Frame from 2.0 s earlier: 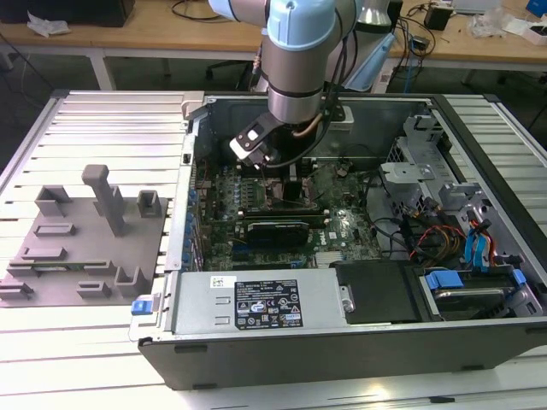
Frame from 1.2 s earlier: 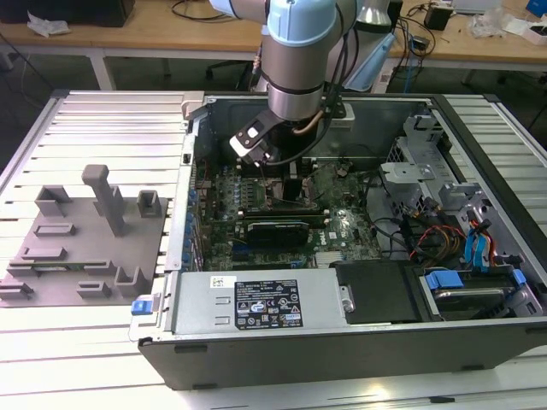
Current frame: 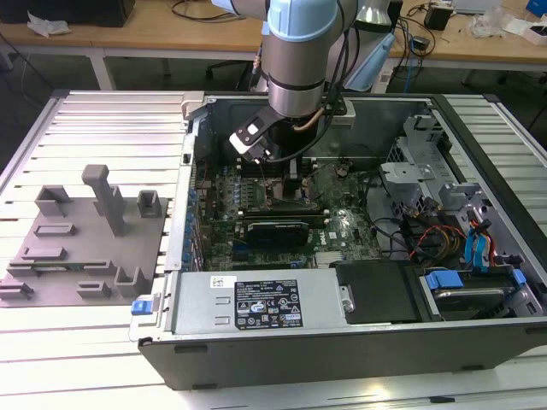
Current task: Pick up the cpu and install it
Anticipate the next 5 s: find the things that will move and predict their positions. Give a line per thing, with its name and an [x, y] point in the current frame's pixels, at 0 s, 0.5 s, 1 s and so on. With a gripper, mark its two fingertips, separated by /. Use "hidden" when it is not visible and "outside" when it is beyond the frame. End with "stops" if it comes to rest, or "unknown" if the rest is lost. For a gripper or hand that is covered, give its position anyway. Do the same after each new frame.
gripper: [289, 197]/[288, 183] [288, 193]/[288, 188] [288, 190]/[288, 190] [288, 192]/[288, 192] [288, 192]/[288, 192] [287, 192]/[287, 192] [288, 189]/[288, 189] [290, 176]/[290, 176] [291, 168]/[291, 168] stops

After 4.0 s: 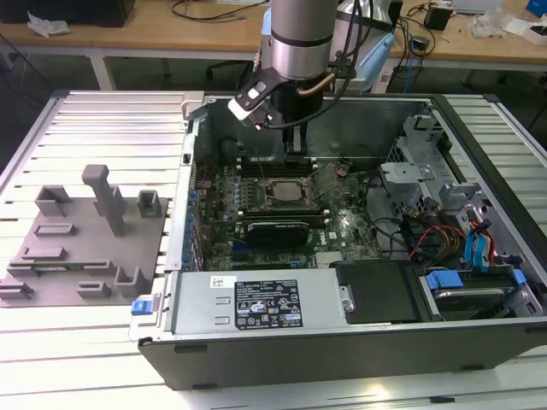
gripper: [291, 168]/[291, 168] [291, 168]/[291, 168] [291, 168]/[291, 168] [291, 168]/[291, 168] [295, 168]/[295, 168] [307, 168]/[307, 168] [316, 168]/[316, 167] [318, 168]/[318, 167] [318, 167]/[318, 167] [319, 167]/[319, 167] [328, 167]/[328, 167]

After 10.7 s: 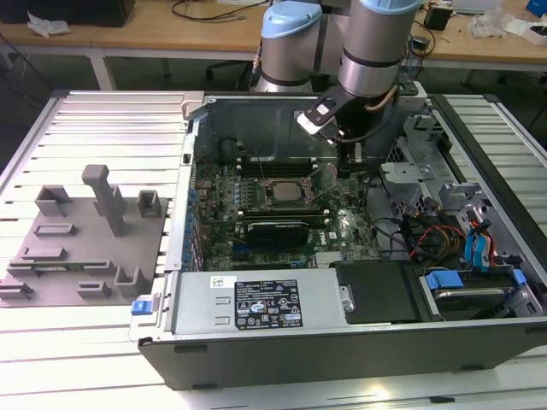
hinged metal CPU socket cover: [322, 180] [320, 180] [316, 178] [312, 177] [305, 178] [291, 188] stops
gripper: [341, 176]/[341, 176] [339, 176]/[339, 176] [334, 177]/[334, 176] [326, 177]/[326, 176] [318, 176]/[318, 176] [311, 176]/[311, 176] [306, 177]/[306, 176] [294, 179]/[294, 178] stops

